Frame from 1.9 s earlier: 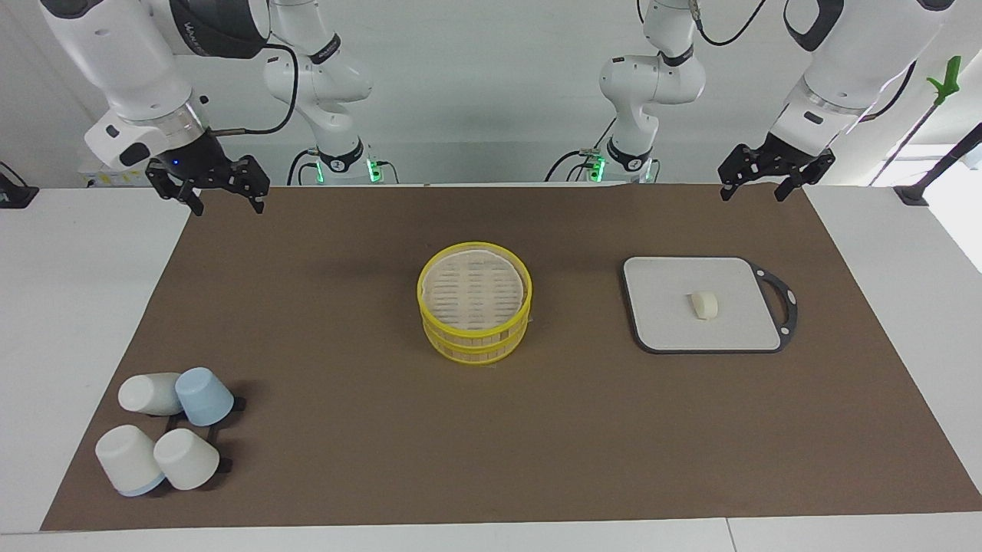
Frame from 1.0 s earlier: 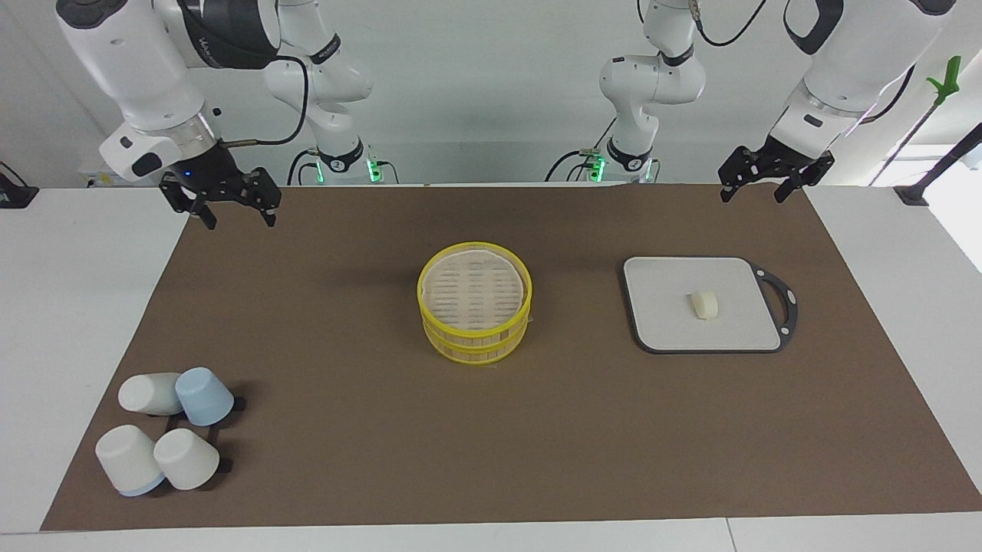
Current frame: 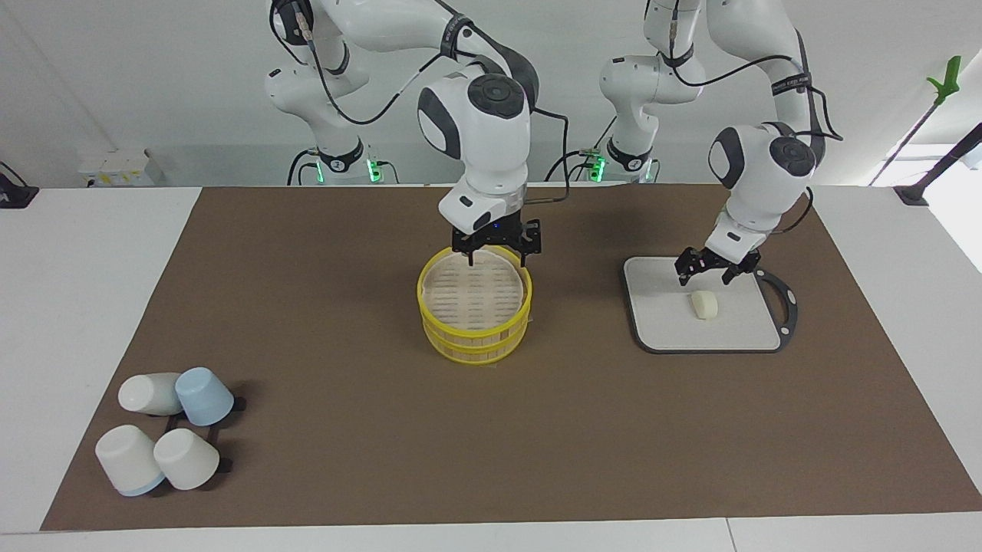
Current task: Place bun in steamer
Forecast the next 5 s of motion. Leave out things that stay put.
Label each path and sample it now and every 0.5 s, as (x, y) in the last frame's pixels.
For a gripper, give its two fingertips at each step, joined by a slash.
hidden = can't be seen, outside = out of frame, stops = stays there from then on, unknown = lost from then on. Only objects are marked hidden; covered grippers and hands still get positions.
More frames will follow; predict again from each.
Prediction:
yellow-rimmed steamer lid: (474, 294) (474, 294) (474, 294) (474, 294) (473, 294) (459, 297) (378, 314) (283, 334) (256, 344) (250, 347) (259, 348)
small white bun: (704, 305) (704, 305) (704, 305) (704, 307) (708, 310) (703, 304) (664, 296) (556, 290) (500, 303) (485, 308) (485, 308)
robot's left gripper: (686, 280)/(725, 278) (687, 299)/(725, 296) (682, 304)/(718, 301) (690, 306)/(707, 305) (697, 309)/(710, 308) (691, 304)/(704, 303) (656, 295)/(669, 292) (520, 291)/(534, 289) (477, 304)/(490, 303) (468, 310)/(495, 308) (475, 307)/(515, 302)
robot's right gripper: (470, 263)/(516, 264) (497, 285)/(542, 287) (506, 285)/(549, 286) (509, 284)/(548, 286) (525, 292)/(531, 292) (519, 293)/(523, 293) (441, 305)/(445, 305) (336, 329)/(341, 330) (322, 335)/(326, 335) (316, 337)/(321, 337) (326, 338)/(330, 339)

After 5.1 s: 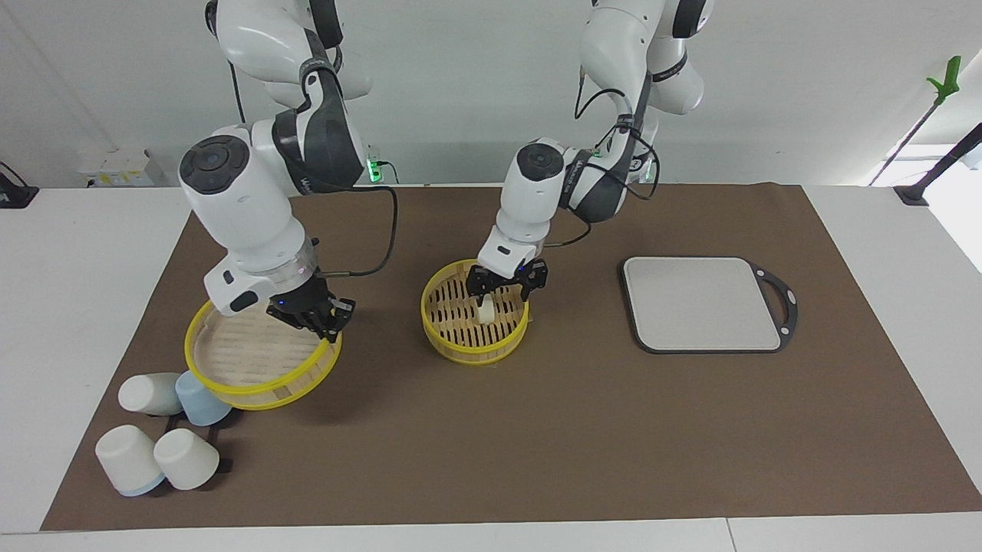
yellow-rimmed steamer lid: (262, 348) (416, 295) (465, 279) (475, 287) stops
robot's left gripper: (496, 302)/(537, 295) (601, 278)/(643, 270) (715, 256)/(756, 252) (729, 252)/(773, 247) (738, 228)/(785, 223) (736, 206)/(785, 202) (738, 206)/(787, 203) (744, 212)/(794, 209) stops
robot's right gripper: (346, 336)/(350, 336) (478, 297)/(482, 298) (526, 275)/(530, 275) (528, 283)/(532, 283) (528, 288)/(532, 288) (526, 292)/(529, 292) (527, 290)/(530, 290) (527, 290)/(531, 289) (520, 290)/(537, 289) (473, 279)/(522, 278) (315, 269)/(371, 266)

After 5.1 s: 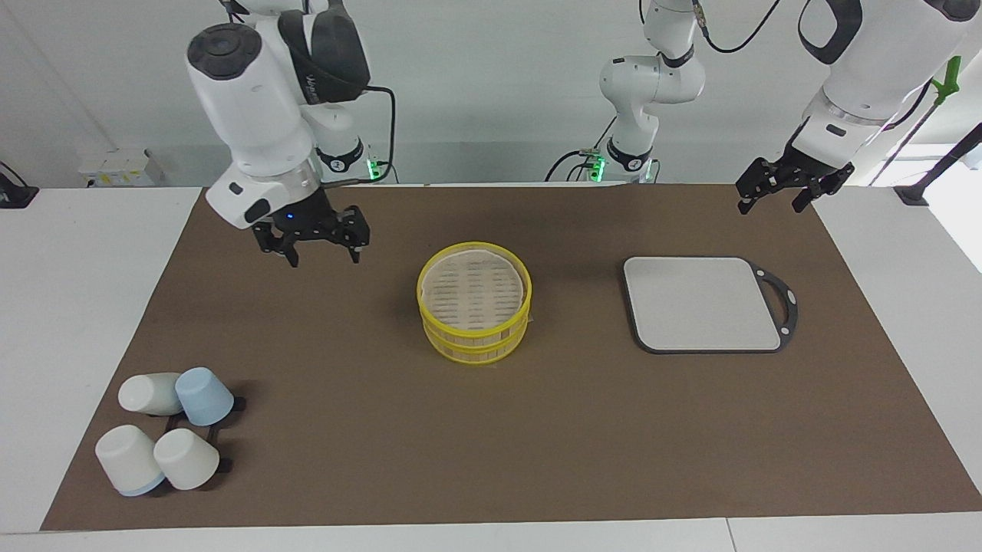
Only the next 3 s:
robot's right gripper: (298, 263)/(354, 260) (238, 233)/(292, 235) (213, 230)/(266, 232) (210, 229)/(263, 230) stops

